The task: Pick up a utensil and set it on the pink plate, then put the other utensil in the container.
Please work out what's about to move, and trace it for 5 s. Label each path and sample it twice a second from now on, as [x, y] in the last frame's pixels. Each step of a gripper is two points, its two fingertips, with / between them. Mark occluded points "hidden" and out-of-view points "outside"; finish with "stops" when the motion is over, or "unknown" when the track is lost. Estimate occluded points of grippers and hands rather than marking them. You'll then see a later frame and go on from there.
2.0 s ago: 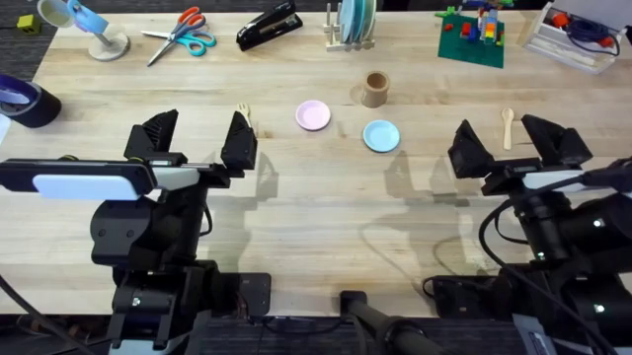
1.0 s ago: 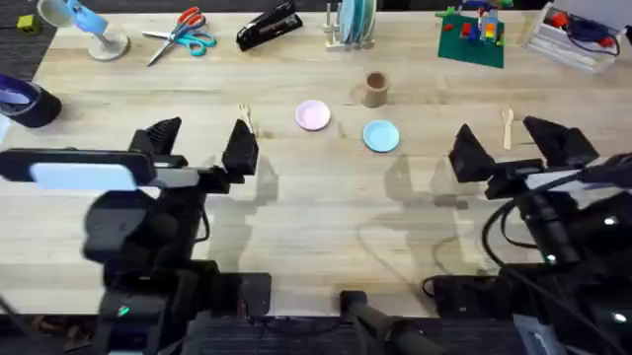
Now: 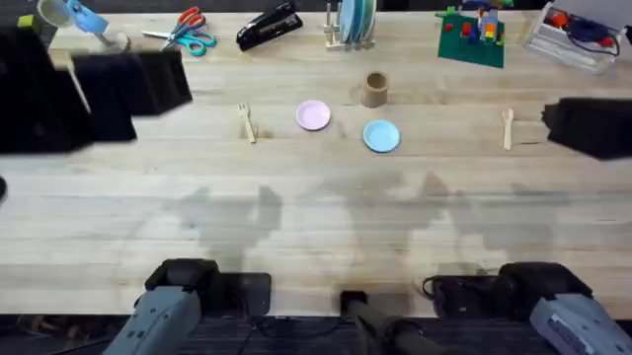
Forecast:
wooden fork: [247, 122] [247, 122] [247, 122] [247, 122] [247, 122] [247, 122] [247, 122] [247, 122] [246, 122] [241, 120] [229, 106]
robot's left gripper: [69, 77]/[164, 72] [82, 60]/[174, 55] [89, 60]/[178, 55] [126, 78]/[200, 60] [182, 106]/[235, 86] [214, 121]/[257, 105] [222, 123]/[261, 109] [224, 127]/[262, 115] [236, 123]/[252, 118] [244, 120]/[244, 120] [229, 99]/[229, 99]
robot's right gripper: [554, 106]/outside [536, 92]/[614, 85] stops

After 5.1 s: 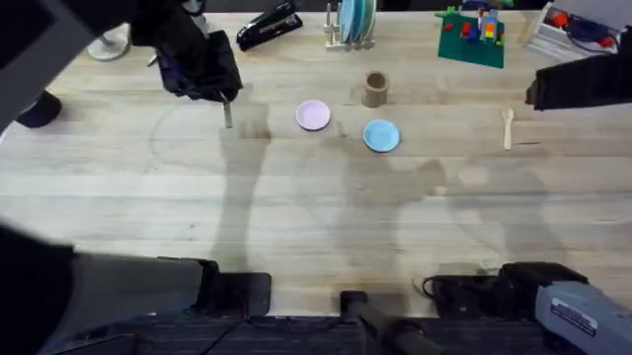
wooden fork: [226, 103] [225, 84] [261, 84] [292, 93] [302, 99] [305, 104] [308, 108] stops
robot's left gripper: [225, 96]/[225, 96] [224, 81]/[224, 81] [262, 69]/[262, 69] [300, 89]/[300, 89] [308, 91]/[308, 91] [311, 96]/[311, 96] [312, 103]/[312, 103] [312, 108]/[313, 108] [308, 108]/[316, 110] [290, 92]/[329, 104] [271, 78]/[318, 92]

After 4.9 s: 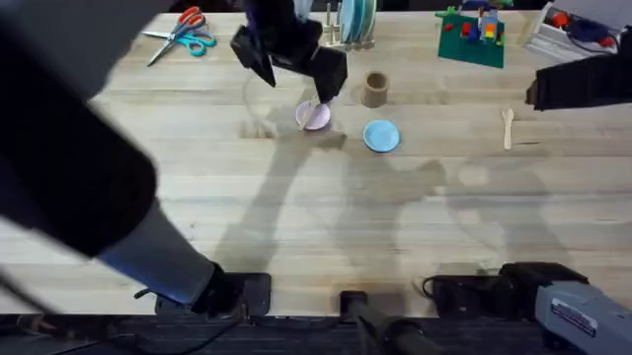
robot's left gripper: [277, 83]/[322, 96] [233, 69]/[293, 90] [155, 89]/[236, 123] [158, 148]/[232, 181] [186, 143]/[253, 173] [207, 137]/[268, 179] stops
robot's right gripper: [535, 93]/[612, 86] [535, 93]/[612, 85] [535, 93]/[612, 86] [535, 93]/[612, 86] [535, 94]/[612, 87] [534, 99]/[611, 91] [534, 99]/[611, 91] [533, 110]/[610, 103] [547, 114]/[629, 125] [576, 114]/outside [577, 110]/outside

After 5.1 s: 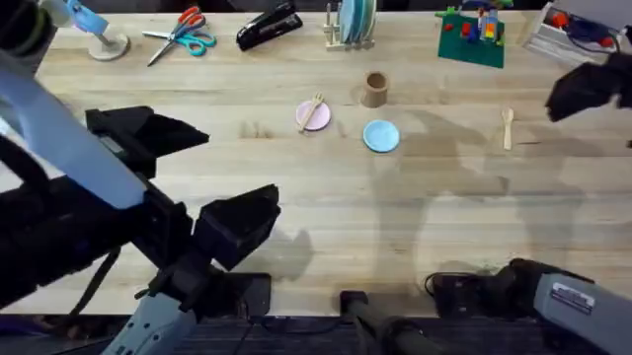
wooden spoon: [508, 128] [508, 128] [508, 128] [508, 128] [508, 128] [508, 128] [508, 128] [508, 127] [509, 129] [527, 117] [552, 76]
robot's right gripper: [561, 114]/outside [518, 128]/[575, 144] [504, 128]/[556, 140] [501, 123]/[549, 136] [493, 113]/[537, 124] [486, 119]/[528, 130] [485, 120]/[527, 131] [503, 123]/[512, 125] [508, 123]/[508, 123] [521, 115]/[521, 115] [570, 60]/[570, 60]

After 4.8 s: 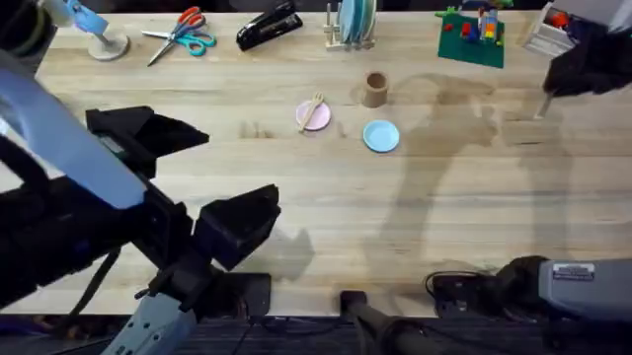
wooden spoon: [551, 93] [554, 52] [552, 18] [531, 1] [495, 2] [466, 6] [434, 18] [403, 33] [385, 51] [378, 61] [375, 70]
robot's right gripper: [552, 88]/[552, 88] [577, 28]/[577, 28] outside outside outside outside [438, 7]/[438, 7] [403, 30]/[403, 30] [387, 43]/[387, 43] [381, 57]/[381, 57] [378, 66]/[378, 65]

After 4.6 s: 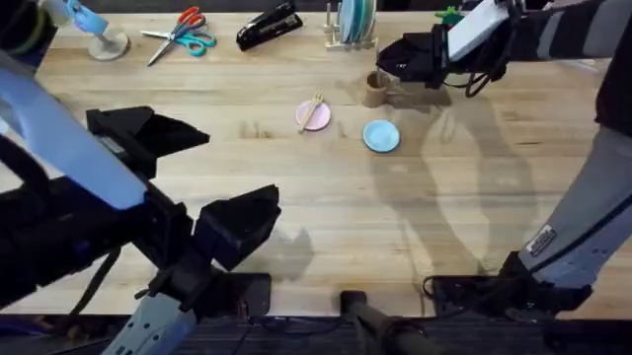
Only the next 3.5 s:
wooden spoon: [377, 62] [374, 72] [371, 81] stops
robot's right gripper: [380, 59]/[380, 59] [378, 67]/[378, 67] [378, 74]/[378, 59] [389, 56]/[387, 29] [397, 18]/[406, 11] [439, 55]/[467, 49] [490, 72]/[537, 59] [526, 110]/[587, 92]

